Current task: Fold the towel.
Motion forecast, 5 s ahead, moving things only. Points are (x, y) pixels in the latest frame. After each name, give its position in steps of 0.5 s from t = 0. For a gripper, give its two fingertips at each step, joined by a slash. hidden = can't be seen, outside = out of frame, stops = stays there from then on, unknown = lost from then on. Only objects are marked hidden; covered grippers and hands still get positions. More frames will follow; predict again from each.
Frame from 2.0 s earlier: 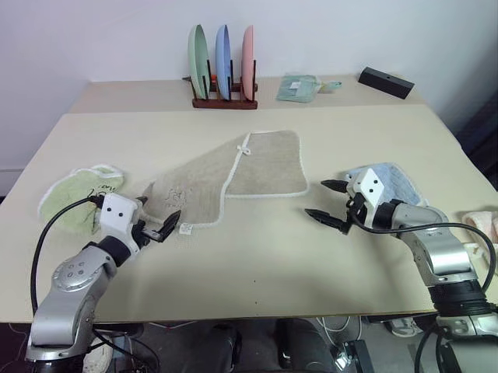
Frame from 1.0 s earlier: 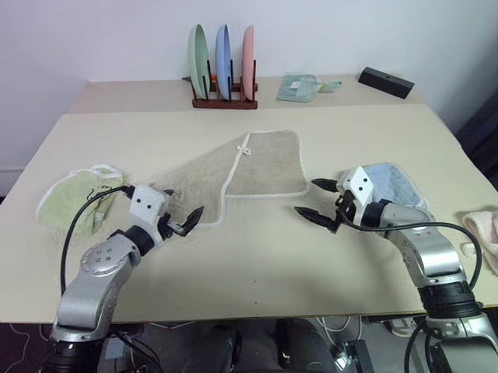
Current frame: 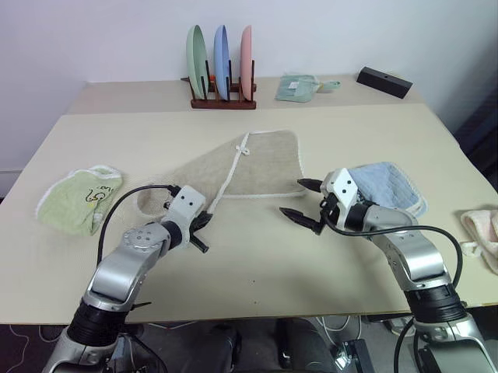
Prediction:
beige towel with white trim: (227, 179) (218, 204) (224, 195) (226, 195) (219, 198) (218, 145) (226, 134) (226, 172) (222, 185) (218, 199) (220, 197)
left gripper: (209, 212)/(212, 214) (191, 274)/(195, 278) (146, 221)/(148, 223) (145, 220)/(147, 222) (149, 226)/(151, 228) (104, 103)/(107, 107) (116, 148)/(119, 152) (126, 190)/(129, 193) (126, 194)/(128, 197) (125, 198)/(128, 201) (101, 185)/(135, 199)
right gripper: (297, 180)/(279, 208) (298, 180)/(280, 207) (302, 165)/(285, 194) (319, 151)/(308, 183) (302, 170)/(305, 175) (329, 99)/(328, 104) (329, 117)/(329, 120) (318, 158)/(318, 162) (309, 159)/(309, 162) (300, 159)/(300, 163) (324, 132)/(318, 154)

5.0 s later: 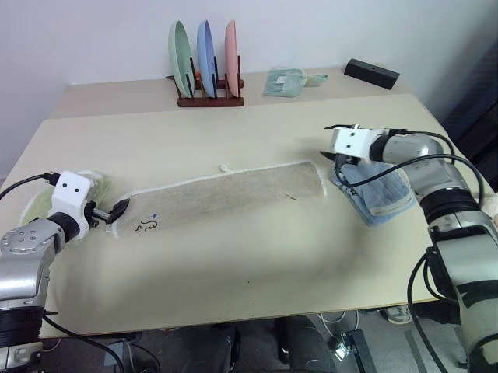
beige towel with white trim: (219, 197) (222, 197) (222, 197) (228, 197) (222, 195) (215, 200) (214, 200) (214, 200) (212, 200) (211, 200) (208, 200)
left gripper: (95, 185)/(129, 199) (191, 180)/(213, 206) (227, 195)/(248, 223) (227, 202)/(248, 230) (221, 199)/(241, 226) (211, 199)/(233, 224) (211, 198)/(234, 223) (172, 198)/(197, 218) (160, 201)/(186, 220) (161, 203)/(188, 222) (163, 203)/(189, 222)
right gripper: (324, 128)/(319, 152) (322, 184)/(303, 192) (309, 189)/(300, 181) (325, 194)/(322, 188) (290, 188)/(288, 184) (243, 205)/(243, 200) (242, 196)/(233, 225) (277, 193)/(275, 202) (264, 181)/(265, 185) (273, 179)/(274, 183) (252, 185)/(252, 189)

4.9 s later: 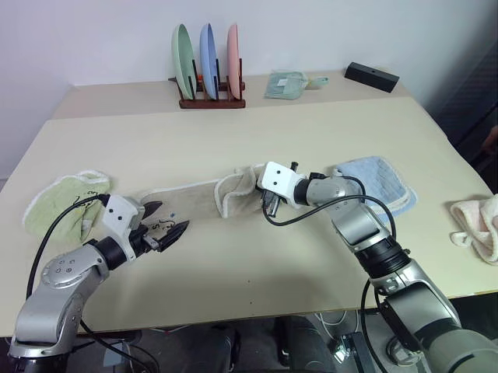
beige towel with white trim: (208, 200) (207, 201) (205, 201) (205, 201) (203, 200) (202, 195) (222, 191) (226, 194) (229, 197) (226, 198) (225, 198)
left gripper: (163, 202)/(189, 221) (161, 211)/(188, 229) (155, 230)/(183, 240) (139, 243)/(162, 232) (141, 201)/(146, 198) (143, 191)/(146, 191) (215, 171)/(219, 174) (201, 165)/(207, 168) (187, 160)/(196, 162) (200, 189)/(205, 191) (192, 189)/(198, 191)
right gripper: (256, 184)/(257, 188) (230, 189)/(231, 193) (233, 183)/(232, 194) (236, 147)/(226, 186) (235, 156)/(225, 197) (248, 177)/(240, 217) (267, 180)/(257, 215) (273, 179)/(266, 202) (279, 179)/(275, 189) (241, 192)/(240, 195) (248, 180)/(238, 193)

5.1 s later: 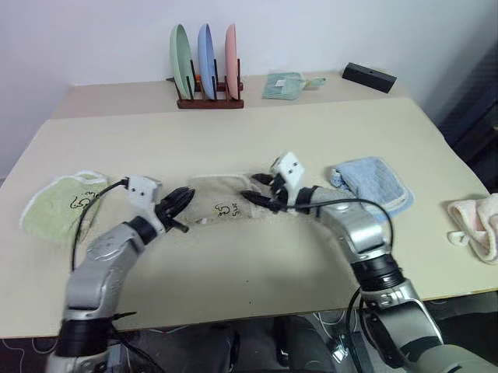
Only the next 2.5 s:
beige towel with white trim: (225, 198) (229, 194) (233, 189) (282, 169) (329, 172) (377, 175)
left gripper: (189, 187)/(195, 190) (190, 198)/(196, 202) (203, 203)/(208, 208) (216, 197)/(221, 201) (224, 185)/(229, 190) (232, 174)/(237, 178)
right gripper: (251, 176)/(240, 192) (262, 179)/(250, 188) (257, 187)/(251, 186) (304, 172)/(301, 163) (362, 172)/(359, 155) (419, 173)/(417, 147)

